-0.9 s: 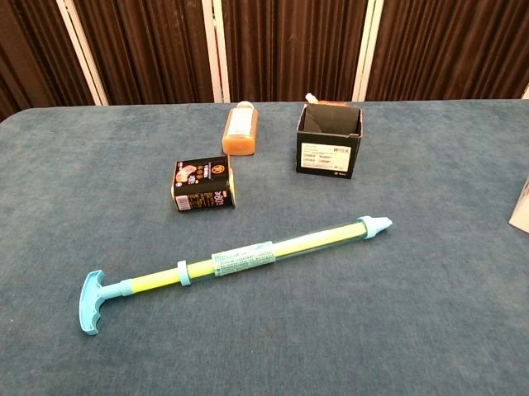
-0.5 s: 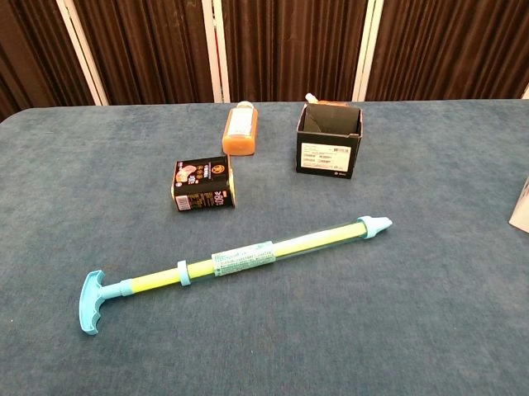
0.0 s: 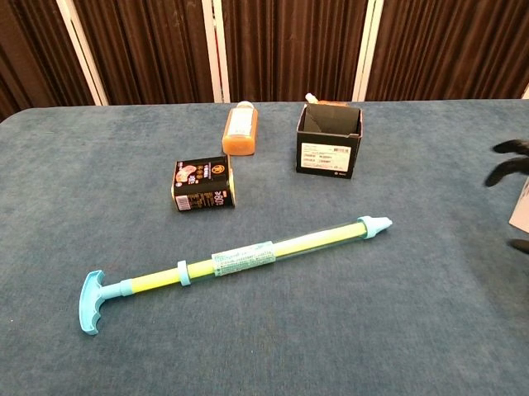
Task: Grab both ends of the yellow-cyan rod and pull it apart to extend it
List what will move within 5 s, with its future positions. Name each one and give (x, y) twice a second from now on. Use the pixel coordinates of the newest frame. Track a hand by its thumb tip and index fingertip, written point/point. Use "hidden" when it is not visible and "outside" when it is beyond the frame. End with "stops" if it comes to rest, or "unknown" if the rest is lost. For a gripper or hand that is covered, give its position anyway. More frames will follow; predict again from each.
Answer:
yellow-cyan extendable rod: (235, 261) (235, 261) (235, 261) (238, 257) (245, 247) (250, 245) (246, 242) (247, 240) (249, 239) (255, 229) (259, 212)
left robot hand: outside outside outside outside outside (7, 224)/(16, 176) (82, 228)/(84, 189) (130, 244)/(125, 209) (149, 265)/(141, 231) (153, 251)/(139, 238) (133, 229)/(116, 232)
right robot hand: (509, 242)/(488, 184) (419, 252)/(407, 215) (378, 250)/(365, 215) (359, 251)/(353, 223) (359, 251)/(360, 229) (365, 248)/(367, 226) (361, 243)/(364, 221) (364, 239)/(366, 217) (365, 237)/(367, 215) (372, 226)/(374, 204) (388, 216)/(389, 193)

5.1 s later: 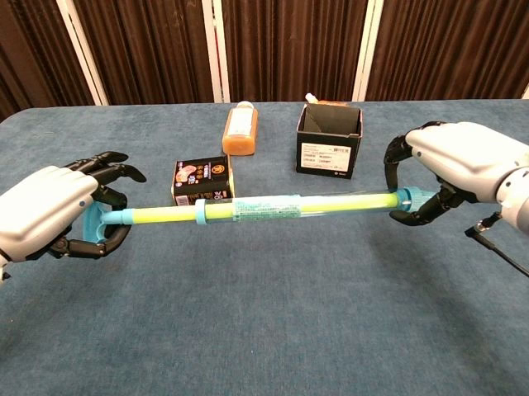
yellow-cyan extendable rod: (260, 208) (256, 193) (249, 181) (245, 172) (242, 168) (246, 166) (251, 166) (259, 182) (270, 214) (281, 236) (281, 236)
left robot hand: (128, 225)/(110, 231) (104, 211)/(86, 217) (76, 196)/(56, 205) (47, 188)/(25, 196) (39, 186)/(16, 194) (36, 189)/(12, 198) (38, 194)/(11, 201) (52, 215)/(18, 196) (51, 244)/(9, 186) (46, 250)/(0, 196) outside
right robot hand: (391, 214)/(393, 191) (409, 200)/(412, 179) (427, 191)/(430, 169) (447, 183)/(449, 162) (456, 178)/(458, 158) (467, 170)/(469, 149) (475, 167)/(477, 146) (477, 184)/(478, 164) (470, 218)/(456, 172) (463, 237)/(428, 153) outside

